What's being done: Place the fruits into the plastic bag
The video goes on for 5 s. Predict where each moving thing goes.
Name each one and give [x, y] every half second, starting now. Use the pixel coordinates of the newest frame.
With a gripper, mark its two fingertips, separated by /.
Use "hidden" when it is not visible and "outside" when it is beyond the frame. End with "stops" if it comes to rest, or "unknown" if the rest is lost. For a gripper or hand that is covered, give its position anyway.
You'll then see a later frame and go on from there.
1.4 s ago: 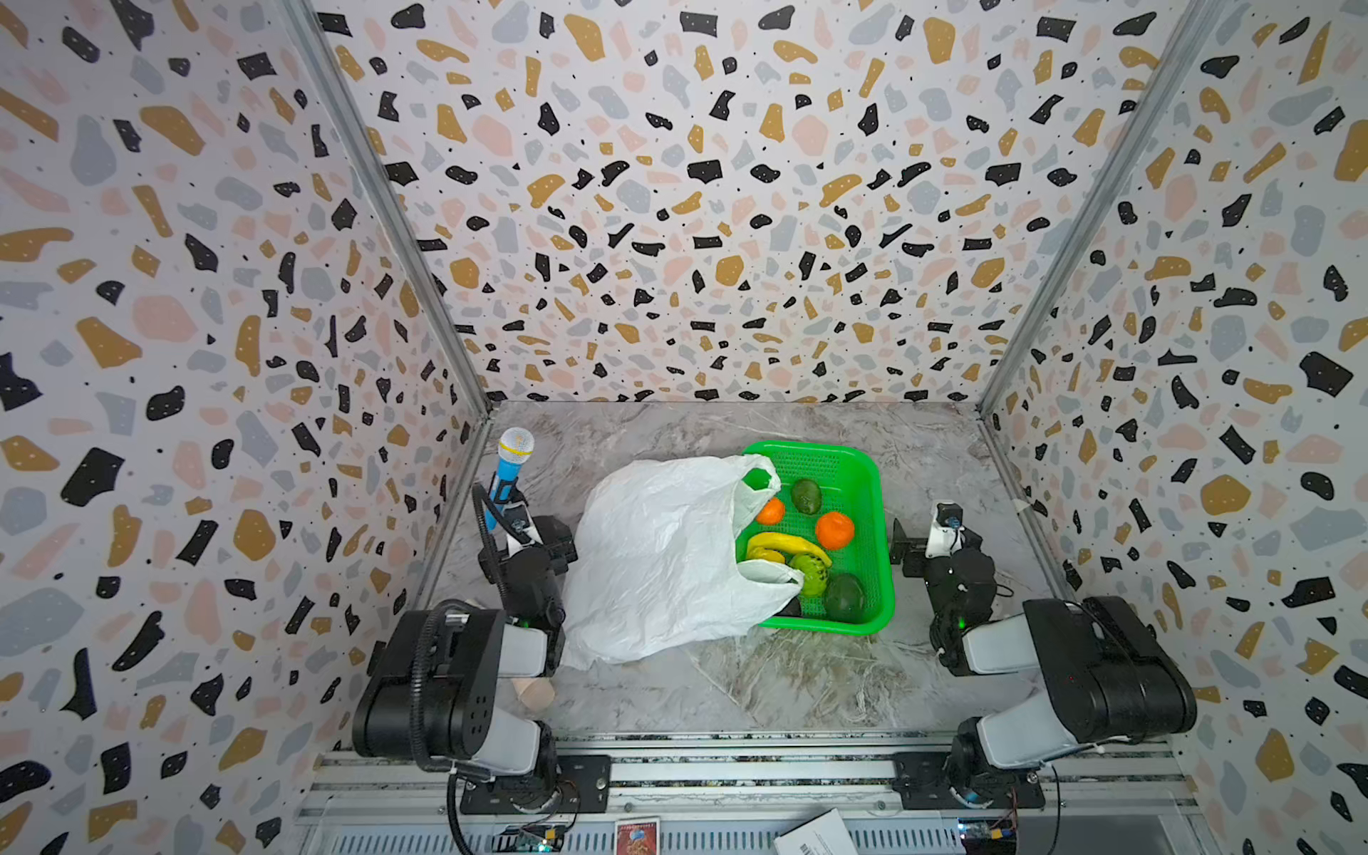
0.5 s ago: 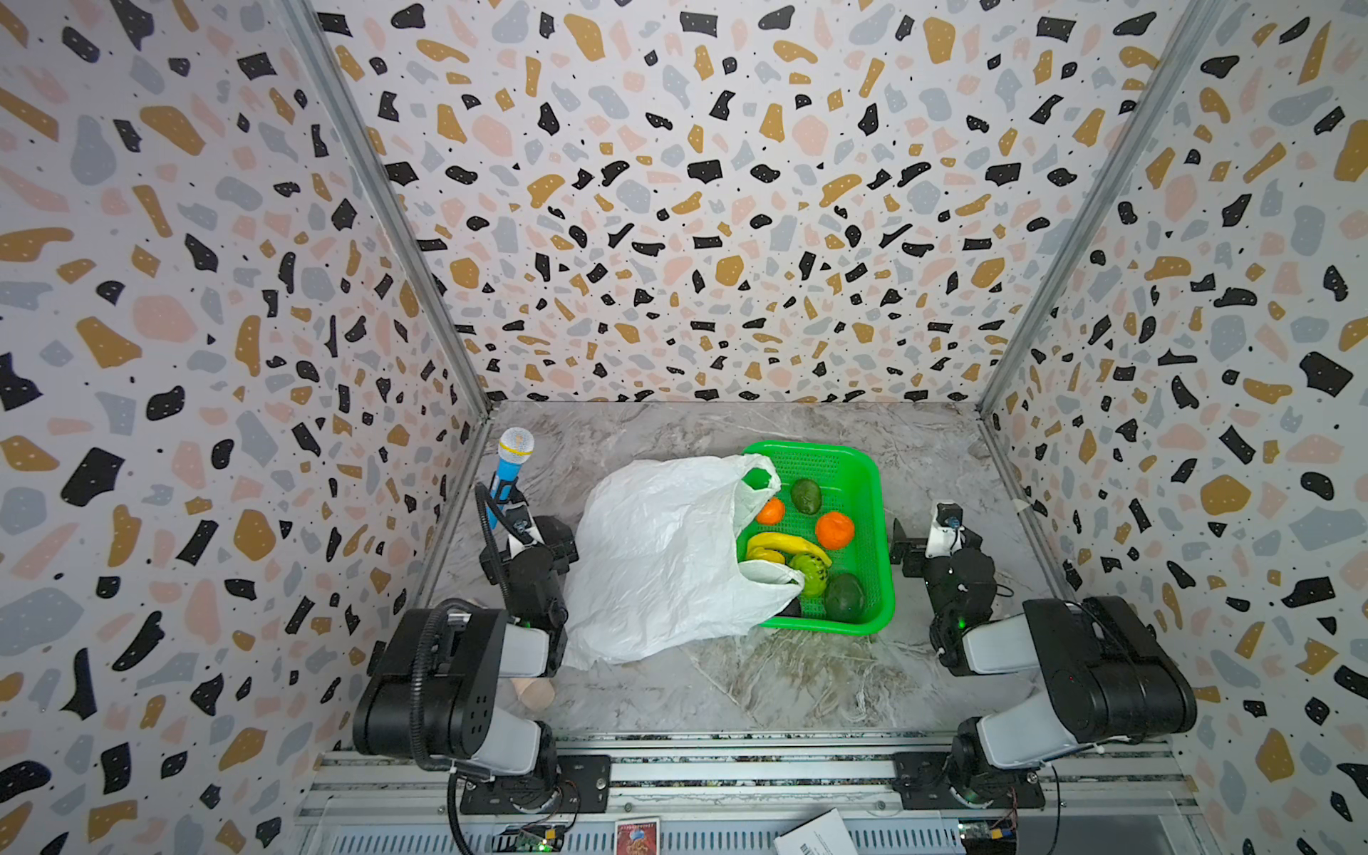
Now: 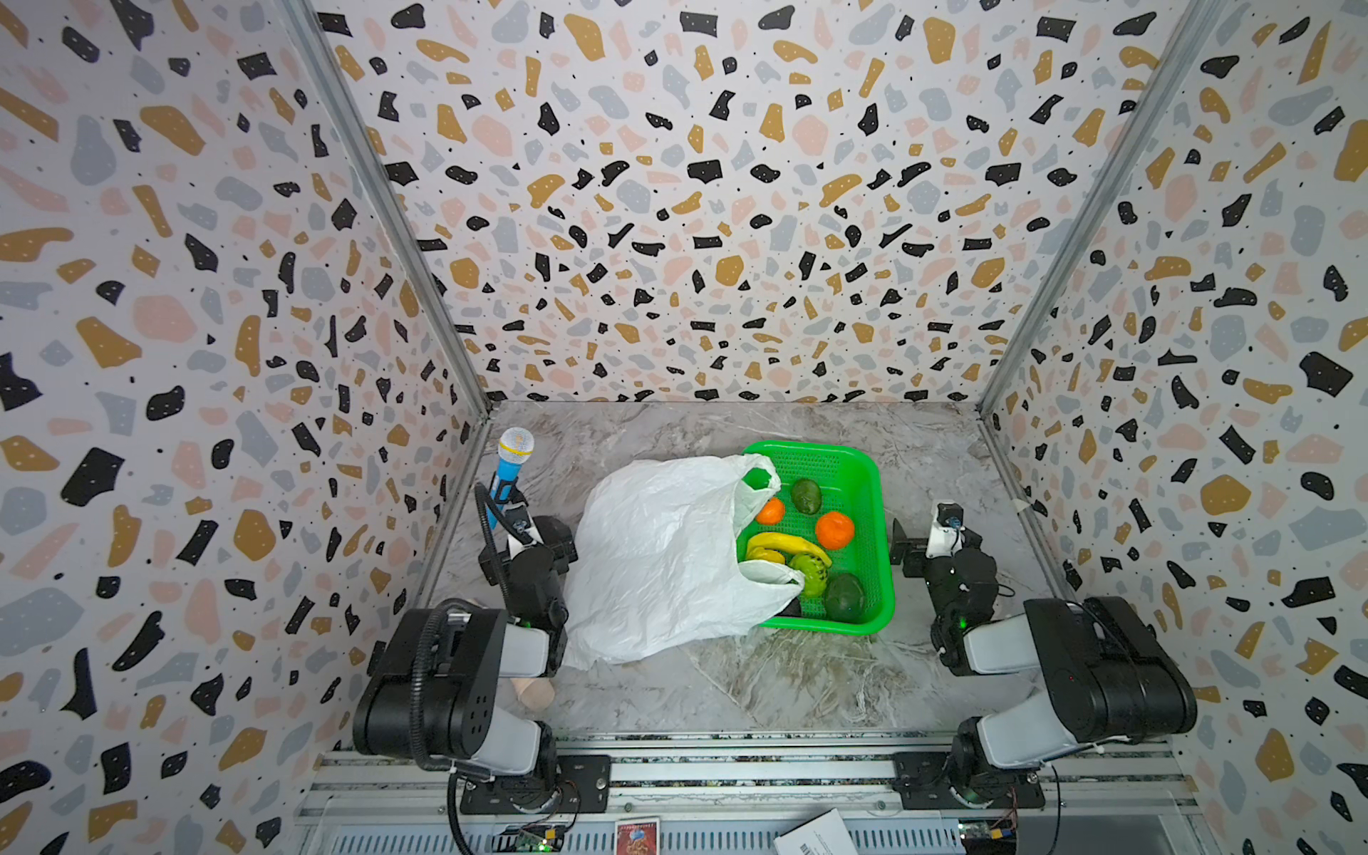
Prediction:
white plastic bag: [667, 558] [667, 558] [667, 558] [667, 558] [667, 558] [667, 558] [667, 558] [663, 558] [680, 535] [686, 523] [677, 521]
robot's left gripper: [497, 535]/[552, 518] [501, 515]/[556, 502] [494, 505]/[546, 480] [512, 522]/[560, 493] [595, 504]/[649, 489] [697, 485]/[753, 498] [697, 494]/[744, 515] [697, 507]/[727, 523] [696, 493]/[696, 493] [697, 439]/[697, 439] [682, 443]/[682, 443]
robot's right gripper: [896, 521]/[948, 522] [895, 520]/[935, 517] [897, 484]/[938, 497] [900, 505]/[941, 527] [893, 519]/[935, 539] [910, 556]/[949, 582] [907, 558]/[943, 584] [905, 557]/[942, 583] [902, 534]/[939, 557] [801, 483]/[829, 480] [794, 476]/[824, 465]

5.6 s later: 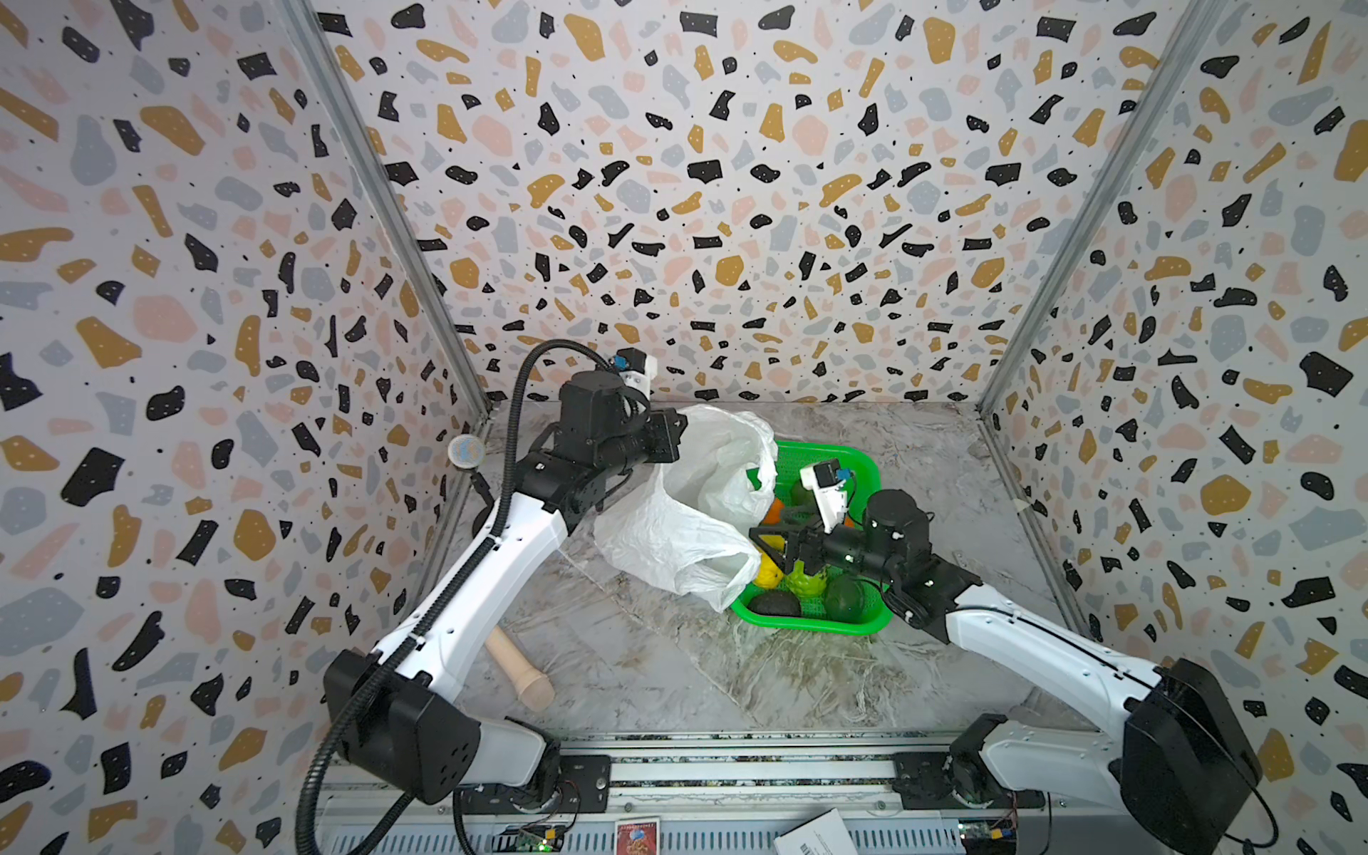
robot's left gripper: [689, 420]/[689, 420] [694, 412]/[694, 412] [651, 435]/[651, 435] [630, 433]/[667, 431] [622, 442]/[665, 440] [633, 459]/[668, 457] [650, 460]/[650, 460] [649, 434]/[649, 434] stops
robot's right gripper: [750, 534]/[776, 517] [737, 524]/[748, 517] [779, 472]/[779, 472] [792, 473]/[792, 473] [792, 473]/[792, 473] [795, 474]/[795, 474] [797, 475]/[797, 475] [832, 479]/[861, 484] [802, 560]/[835, 556] [787, 569]/[822, 560] [785, 575]/[813, 565]

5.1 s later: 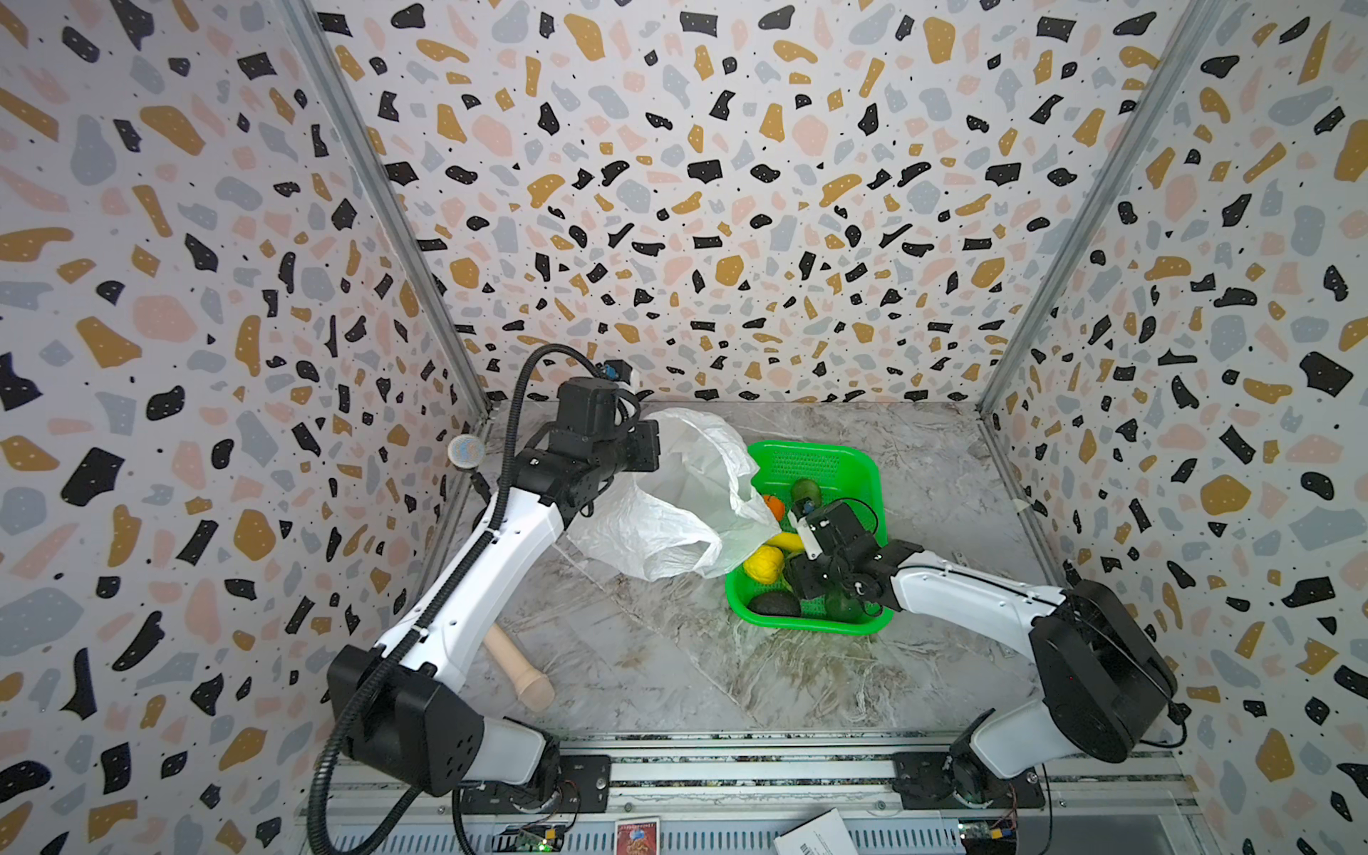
light green fruit: [806, 575] [809, 503] [730, 481] hidden hidden hidden [680, 502] [667, 496] stops
yellow lemon: [763, 564] [763, 564] [763, 564] [763, 564] [763, 564] [763, 564] [763, 564] [763, 564] [765, 553] [772, 532] [778, 497]
robot's left gripper: [657, 434]/[657, 434] [660, 435]/[660, 435] [668, 437]/[668, 437] [692, 437]/[692, 437] [707, 440]/[707, 440] [703, 444]/[703, 444] [687, 460]/[687, 460] stops
robot's right gripper: [785, 574]/[813, 564] [800, 513]/[831, 503] [715, 477]/[737, 457] [704, 453]/[729, 445] [703, 449]/[733, 443] [759, 461]/[792, 452] [790, 549]/[824, 541] [755, 564]/[786, 553] [743, 572]/[770, 561] [762, 539]/[785, 528] [804, 492]/[831, 484]

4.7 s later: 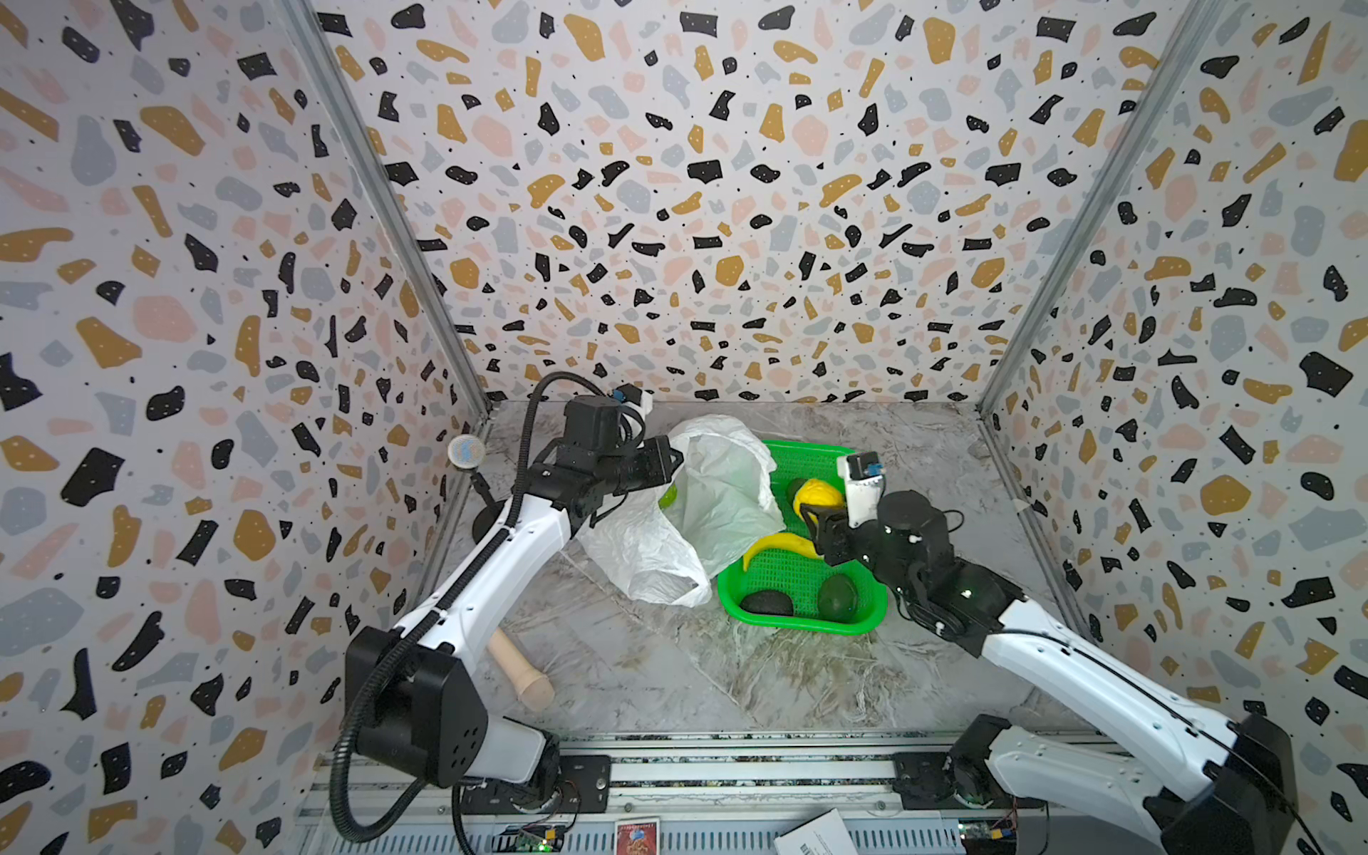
yellow lemon: [817, 500] [744, 494] hidden hidden hidden hidden hidden hidden hidden hidden hidden
dark green round fruit: [838, 598] [838, 598] [838, 598] [838, 598] [838, 598] [838, 598] [835, 598] [827, 557] [789, 503] [726, 507] [690, 510]
robot's right gripper: [803, 507]/[830, 500] [737, 503]/[761, 489] [672, 491]/[715, 468] [789, 472]/[836, 463] [808, 563]/[853, 556] [807, 583]/[852, 574] [807, 604]/[845, 590] [803, 558]/[833, 549] [747, 491]/[774, 478] [685, 506]/[710, 493] [690, 490]/[724, 480]

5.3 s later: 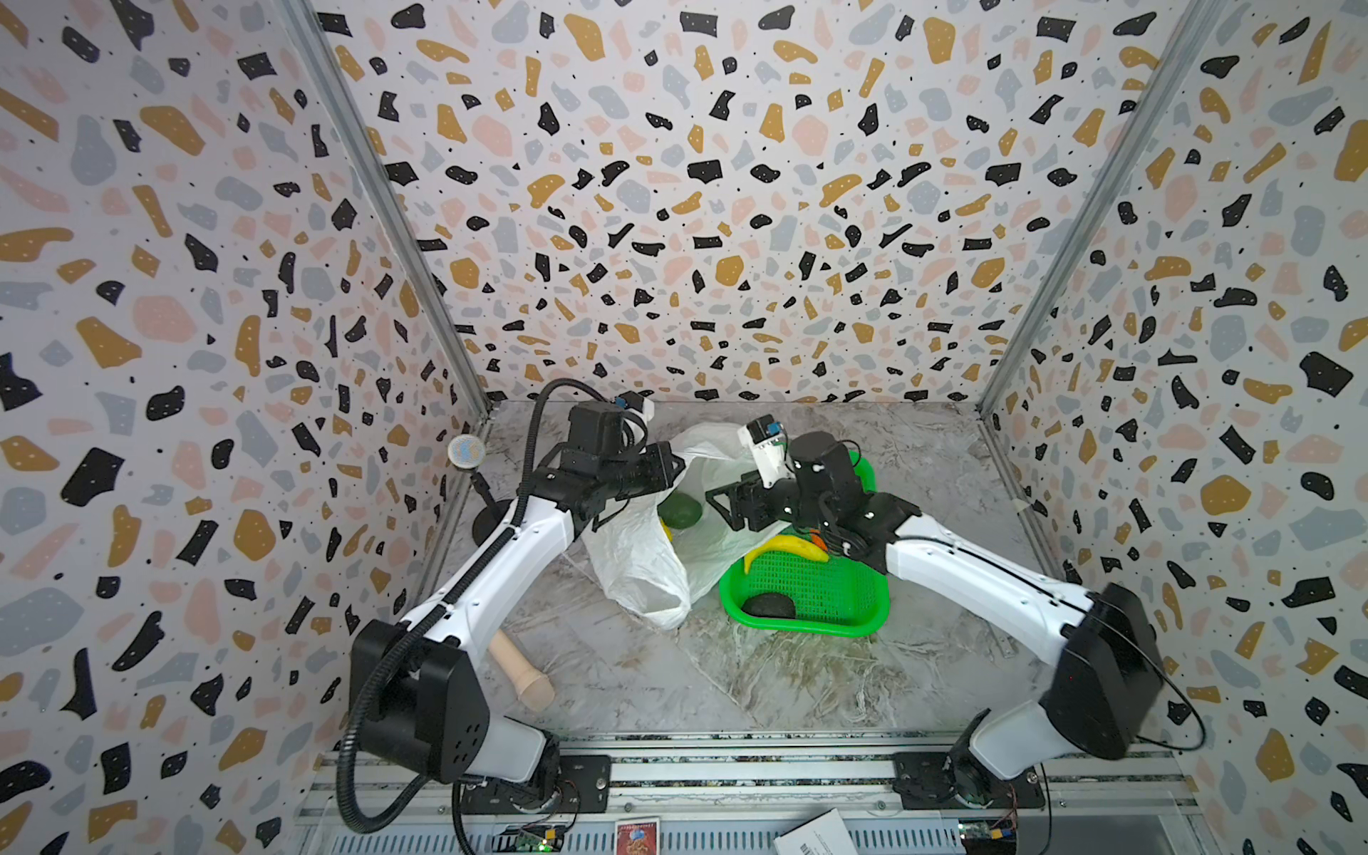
white plastic bag: [678, 519] [708, 506] [695, 504] stops
light green fruit: hidden [700, 504] [697, 500] hidden hidden [671, 502] stops
dark green round fruit: [680, 511] [707, 520] [705, 522] stops
robot's left gripper: [685, 463]/[685, 463] [706, 468]/[706, 468] [686, 459]/[686, 459] [665, 436]/[665, 435] [661, 441]/[661, 441] stops
robot's right gripper: [708, 495]/[741, 481] [788, 503]/[824, 498] [746, 517]/[777, 502] [691, 551]/[716, 527] [763, 505]/[795, 471] [831, 493]/[875, 491] [820, 516]/[862, 520] [803, 515]/[844, 515] [798, 535]/[839, 529] [801, 541]/[841, 537] [805, 552]/[837, 550]

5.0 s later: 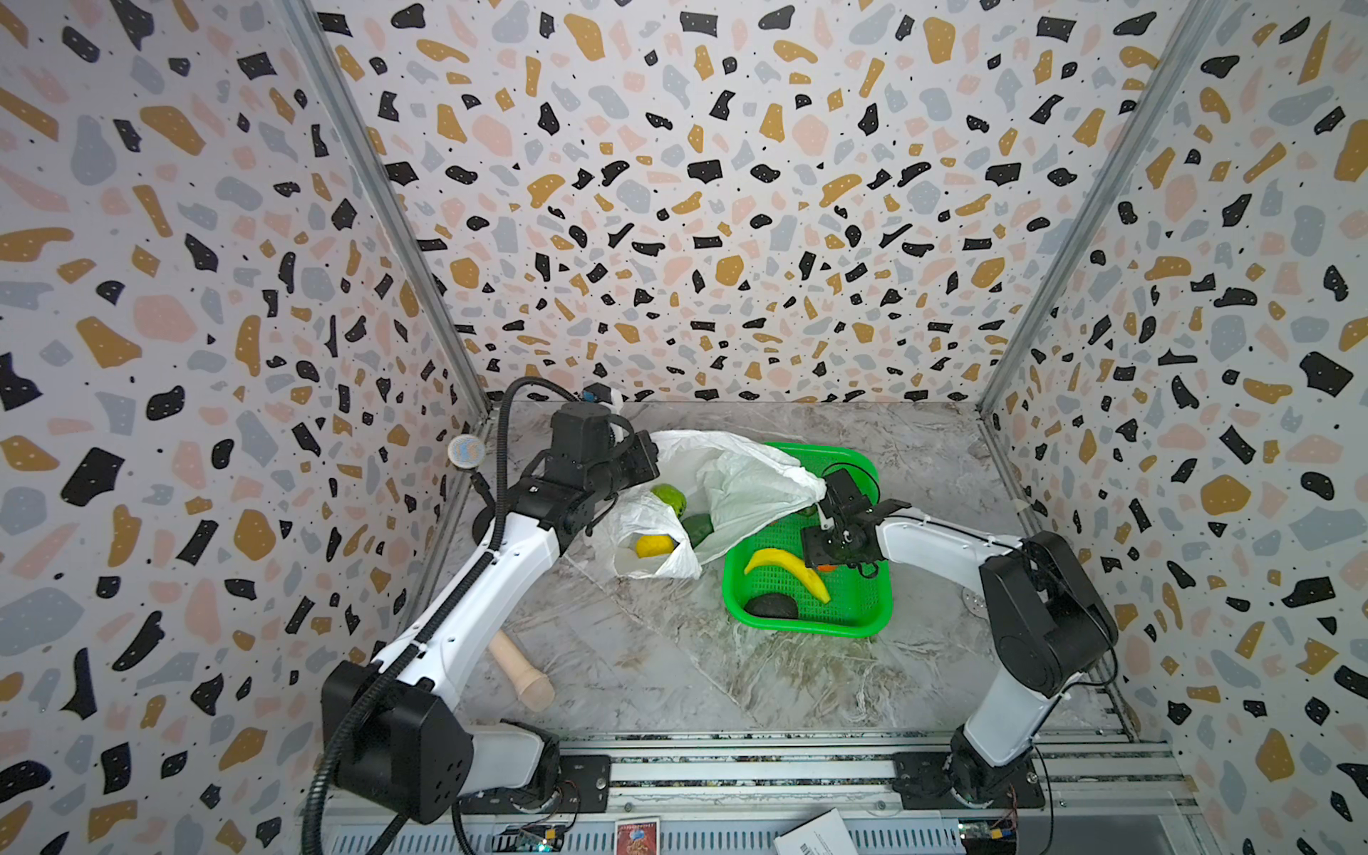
orange: hidden hidden [846, 456] [759, 463] [708, 487] [705, 509] [665, 558] stops
robot's right gripper: [805, 552]/[837, 550] [810, 522]/[842, 521] [825, 457]/[864, 453] [723, 459]/[762, 438] [702, 495]/[732, 483] [696, 502]/[729, 491] [695, 503]/[730, 491] [790, 463]/[834, 450] [832, 527]/[870, 531] [785, 555]/[820, 550] [787, 568]/[817, 563]

